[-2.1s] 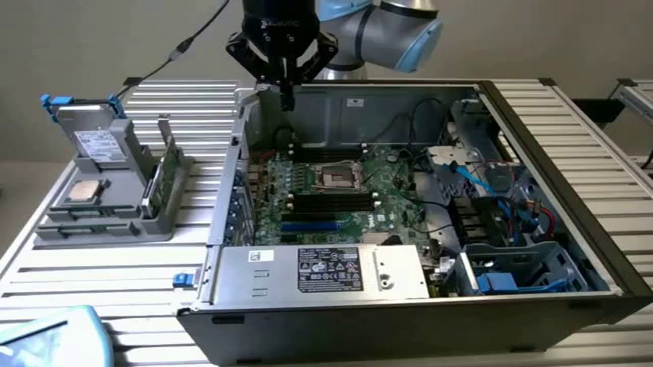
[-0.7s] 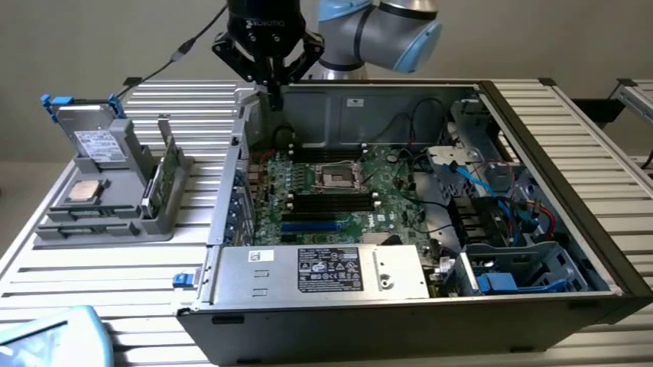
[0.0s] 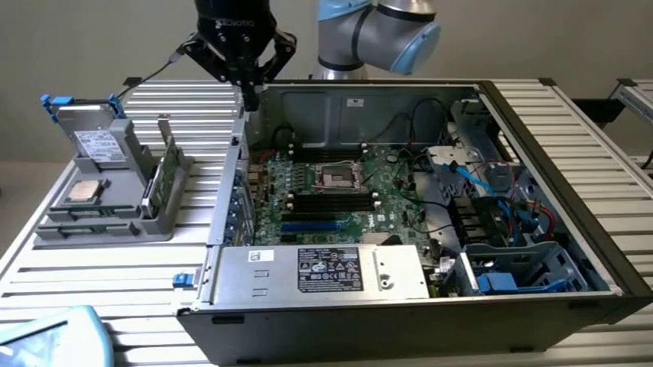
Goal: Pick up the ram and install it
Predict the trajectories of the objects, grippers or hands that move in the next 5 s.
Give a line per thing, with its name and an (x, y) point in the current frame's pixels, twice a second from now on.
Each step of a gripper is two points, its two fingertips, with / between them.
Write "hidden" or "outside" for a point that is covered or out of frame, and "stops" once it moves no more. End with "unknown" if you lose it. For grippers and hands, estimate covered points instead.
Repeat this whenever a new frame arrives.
gripper: (254, 105)/(253, 105) (236, 106)/(236, 106) (219, 106)/(219, 106) (202, 106)/(202, 106) (185, 106)/(185, 106) (168, 107)/(168, 107) (150, 109)/(150, 109) (132, 113)/(132, 113) (114, 116)/(114, 116) (97, 121)/(97, 121) (82, 128)/(81, 128)

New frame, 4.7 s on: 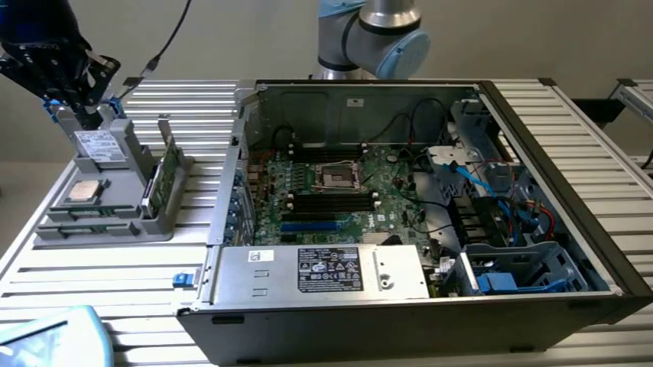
gripper: (91, 124)/(91, 124) (76, 131)/(75, 131) (61, 139)/(61, 139) (56, 142)/(56, 142) stops

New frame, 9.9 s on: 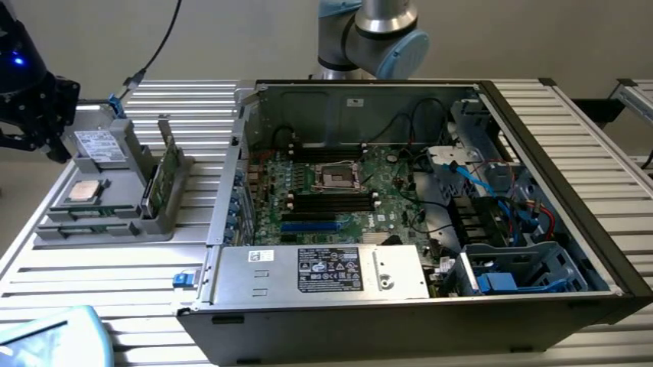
gripper: (60, 156)/(59, 156) (59, 158)/(59, 159) (59, 161)/(59, 161) (59, 163)/(59, 163) (59, 165)/(59, 165) (59, 167)/(59, 167) (58, 168)/(58, 169) (61, 164)/(55, 174) (61, 166)/(54, 180) (60, 171)/(53, 185) (60, 176)/(53, 190)

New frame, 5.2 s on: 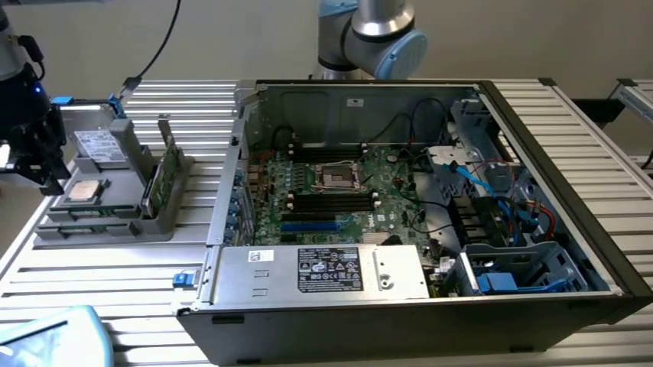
gripper: (60, 177)/(53, 191) (61, 181)/(54, 195) (64, 186)/(57, 200) (66, 192)/(60, 205) (69, 196)/(63, 210) (72, 201)/(66, 215) (75, 205)/(70, 219) (78, 209)/(73, 223) (81, 213)/(76, 227) (84, 216)/(79, 230) (88, 220)/(83, 234)

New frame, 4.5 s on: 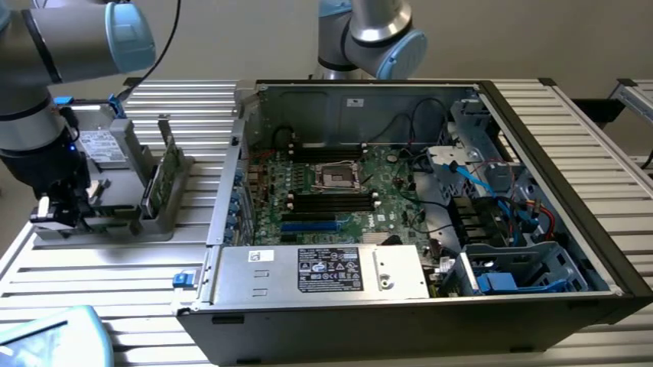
gripper: (84, 216)/(79, 230) (88, 220)/(83, 234) (90, 223)/(86, 236) (91, 223)/(86, 237) (91, 223)/(87, 237) (91, 223)/(87, 237) (90, 227)/(88, 233) stops

